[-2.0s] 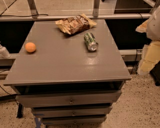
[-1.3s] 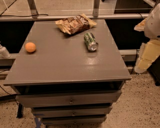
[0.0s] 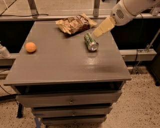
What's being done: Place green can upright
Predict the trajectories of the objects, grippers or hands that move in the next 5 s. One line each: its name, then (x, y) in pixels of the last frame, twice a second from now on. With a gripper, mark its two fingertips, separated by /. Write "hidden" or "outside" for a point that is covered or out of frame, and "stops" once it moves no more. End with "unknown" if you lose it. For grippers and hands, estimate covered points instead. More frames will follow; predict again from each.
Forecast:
green soda can: (91, 42) (91, 42) (91, 42) (91, 42) (91, 42) (91, 42) (91, 42) (90, 41) (90, 41) (90, 39) (92, 36)
robot gripper: (93, 37)/(109, 19) (91, 35)/(108, 19) (85, 33)/(105, 20) (76, 31)/(101, 22) (68, 29)/(97, 23) (69, 36)/(98, 30) (72, 41)/(101, 35) (76, 41)/(98, 35) (79, 41)/(95, 36) (83, 39)/(93, 34) (85, 34)/(92, 30)

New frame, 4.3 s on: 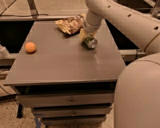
green soda can: (89, 40) (91, 37) (93, 33) (94, 30) (94, 28) (94, 27) (98, 27) (103, 33) (107, 39) (110, 43) (111, 45)
robot gripper: (82, 41)/(94, 36) (84, 36)/(93, 31) (87, 30)/(92, 27) (88, 26)/(91, 23) (88, 25)/(91, 22) (88, 23)/(91, 20) (92, 25)/(96, 21) (98, 31)/(102, 26) (103, 38)/(107, 32) (107, 42)/(110, 36) (109, 44)/(113, 38)

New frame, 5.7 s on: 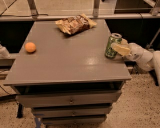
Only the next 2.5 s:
robot gripper: (111, 46)/(115, 39) (113, 49)/(115, 39) (116, 55)/(113, 36) (121, 56)/(118, 34) (130, 51)/(129, 26) (138, 42)/(140, 12)

